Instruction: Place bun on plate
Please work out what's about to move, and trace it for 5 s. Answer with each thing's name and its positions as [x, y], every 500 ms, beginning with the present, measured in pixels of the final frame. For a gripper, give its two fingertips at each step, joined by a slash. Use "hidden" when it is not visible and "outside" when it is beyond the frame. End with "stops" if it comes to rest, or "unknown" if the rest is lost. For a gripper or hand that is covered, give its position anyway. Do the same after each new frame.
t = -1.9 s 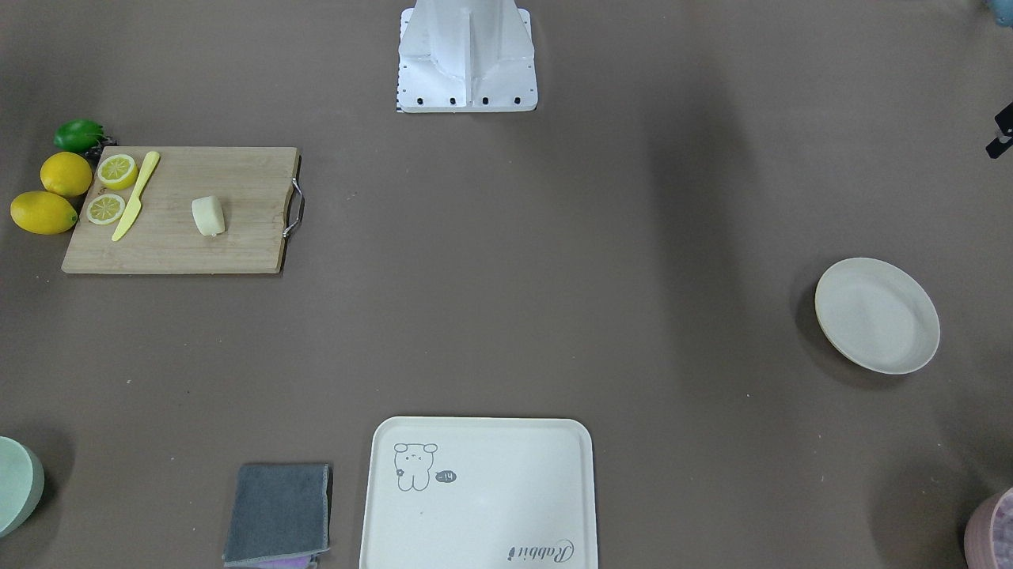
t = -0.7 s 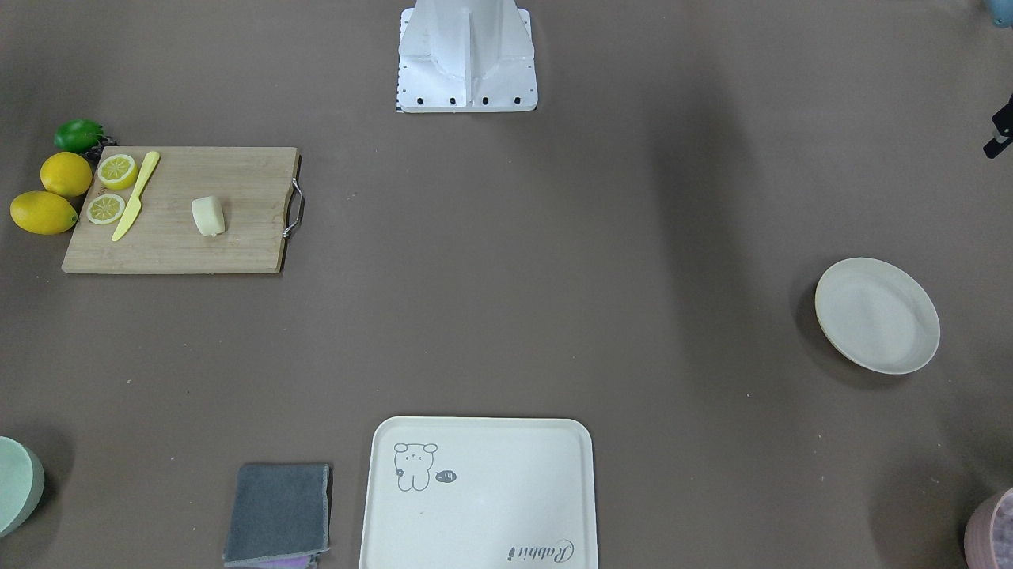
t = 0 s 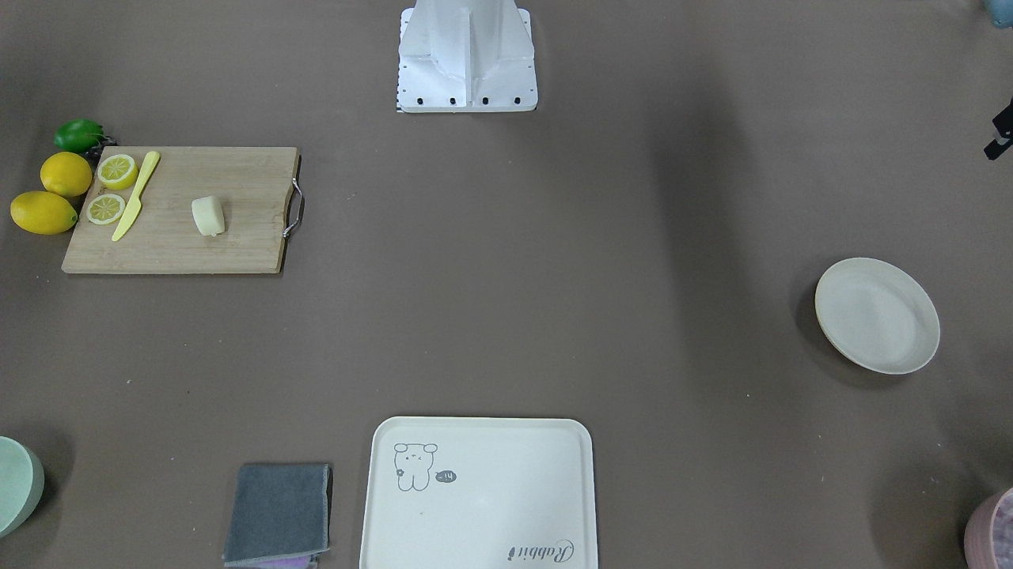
round cream plate: [877, 316] [877, 316] [877, 316] [877, 316] [877, 316] [876, 314] [874, 306] [810, 300] [715, 294] [616, 288] [511, 283]
robot's left gripper: outside/[991, 156] outside/[992, 163] outside/[994, 232] [997, 286]/[944, 286] [954, 301]/[904, 301] [943, 302]/[901, 302] [927, 301]/[915, 302] [910, 307]/[906, 307] [827, 292]/[824, 293] [672, 269]/[670, 270] [565, 262]/[562, 263]
robot's right gripper: outside outside outside outside outside outside outside outside outside [21, 187]/outside [142, 210]/[85, 232]

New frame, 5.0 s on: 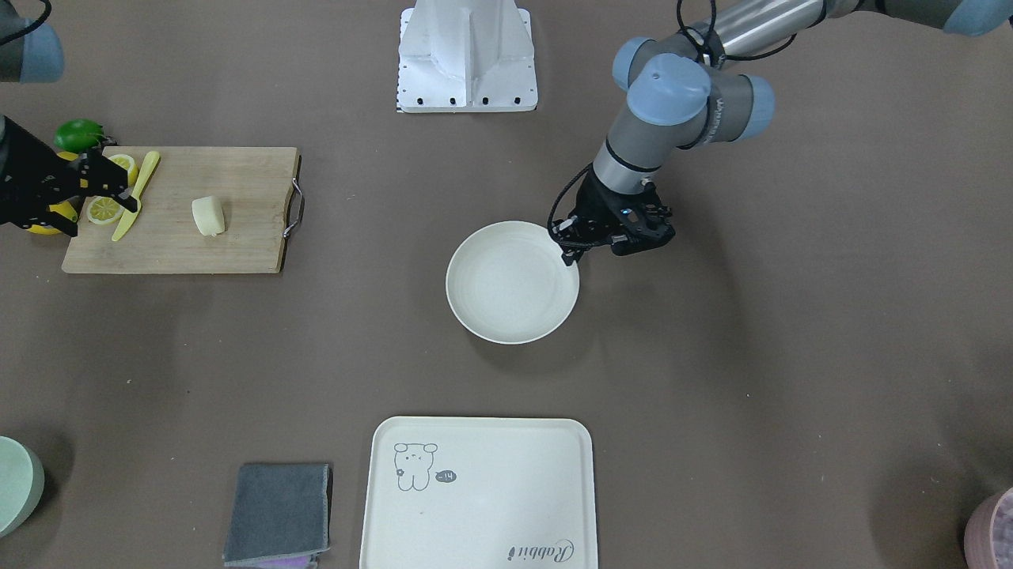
round cream plate: [513, 283] [492, 283] [471, 283] stops
small pale bun: [209, 217] [209, 217] [209, 217] [209, 217] [224, 225] [249, 236] [340, 250] [430, 264] [468, 271] stops
robot's left gripper: [571, 262]/[569, 262] [530, 259]/[528, 260] [523, 258]/[520, 259] [535, 254]/[507, 260] [542, 252]/[505, 260] [575, 252]/[540, 258] [729, 258]/[691, 260] [822, 252]/[782, 253] [831, 251]/[789, 252] [831, 250]/[788, 251] [839, 252]/[796, 252]
robot's right gripper: [133, 209]/[76, 231] [200, 210]/[147, 230] [233, 203]/[184, 220] [232, 205]/[192, 218] [219, 215]/[203, 220] [258, 232]/[246, 236] [388, 254]/[375, 258] [466, 266]/[452, 269] [477, 270]/[461, 272] [480, 270]/[451, 275] [486, 271]/[433, 280]

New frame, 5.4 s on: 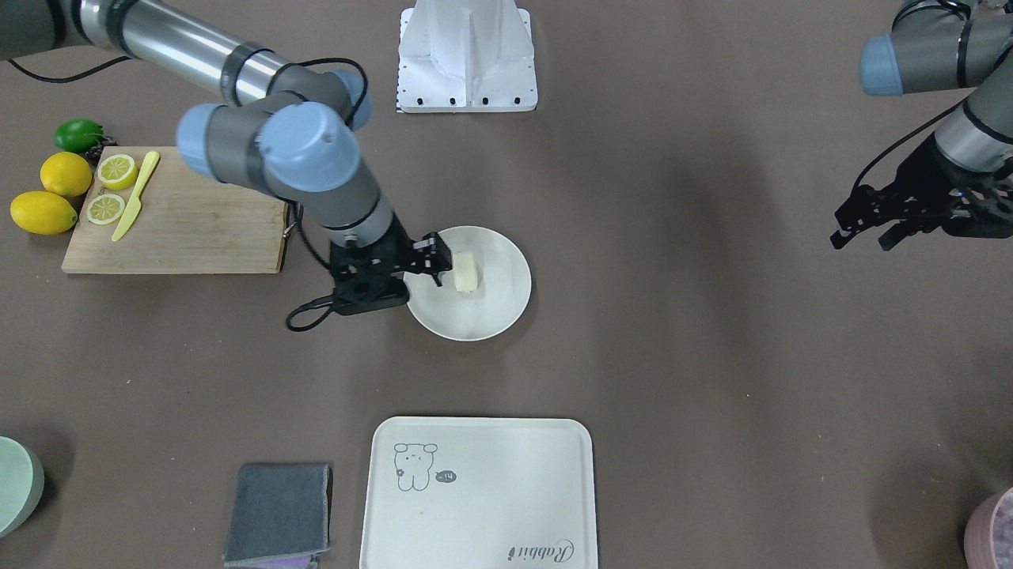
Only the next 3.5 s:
robot's left gripper: [882, 247]/[836, 245] outside/[966, 234] outside outside stops
robot's right gripper: [436, 284]/[378, 296] [174, 286]/[111, 306] outside outside outside outside stops

